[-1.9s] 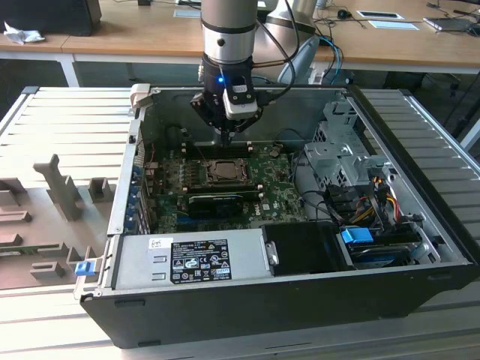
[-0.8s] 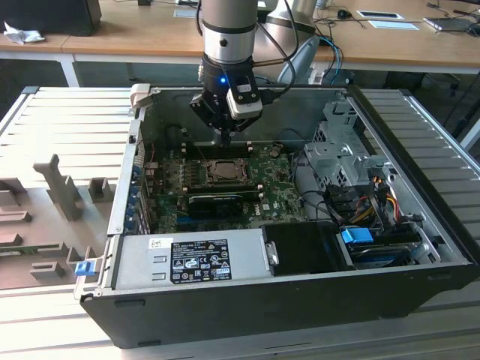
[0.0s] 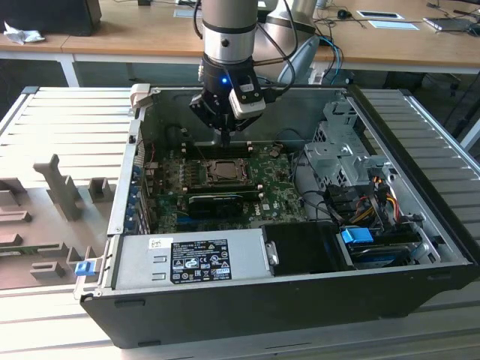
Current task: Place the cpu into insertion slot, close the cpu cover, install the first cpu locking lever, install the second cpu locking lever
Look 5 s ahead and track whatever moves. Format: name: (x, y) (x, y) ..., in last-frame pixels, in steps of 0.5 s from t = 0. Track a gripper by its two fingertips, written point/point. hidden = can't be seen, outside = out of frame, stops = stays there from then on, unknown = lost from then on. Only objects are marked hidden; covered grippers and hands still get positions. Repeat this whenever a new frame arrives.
gripper: (226, 150)/(226, 150) (226, 150)/(226, 150) (226, 150)/(226, 150) (226, 150)/(225, 150) (226, 150)/(225, 150) (225, 150)/(225, 150) (225, 150)/(225, 150) (221, 150)/(221, 150) (213, 151)/(213, 151) (208, 151)/(208, 151) (205, 152)/(205, 152)

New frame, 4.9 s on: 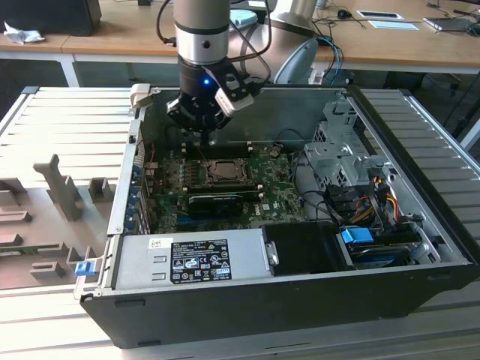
gripper: (205, 152)/(205, 152) (203, 153)/(202, 153) (196, 154)/(196, 154) (191, 155)/(191, 155) (188, 155)/(188, 155) (186, 155)/(185, 155) (183, 156)/(182, 156) stops

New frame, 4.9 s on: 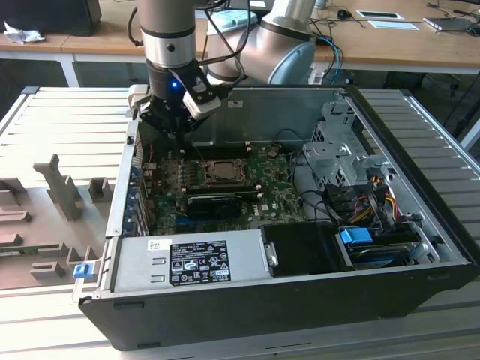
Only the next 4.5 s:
metal cpu locking lever: (196, 150) (196, 150) (196, 150) (198, 149) (200, 148) (205, 148) (215, 151) (220, 153) stops
gripper: (181, 154)/(180, 154) (181, 152)/(181, 152) (184, 150)/(184, 150) (190, 149)/(190, 149) (194, 149)/(194, 149) (199, 149)/(198, 149) (205, 149)/(204, 149) (210, 149)/(210, 149) (214, 149)/(214, 149) (218, 149)/(218, 149)

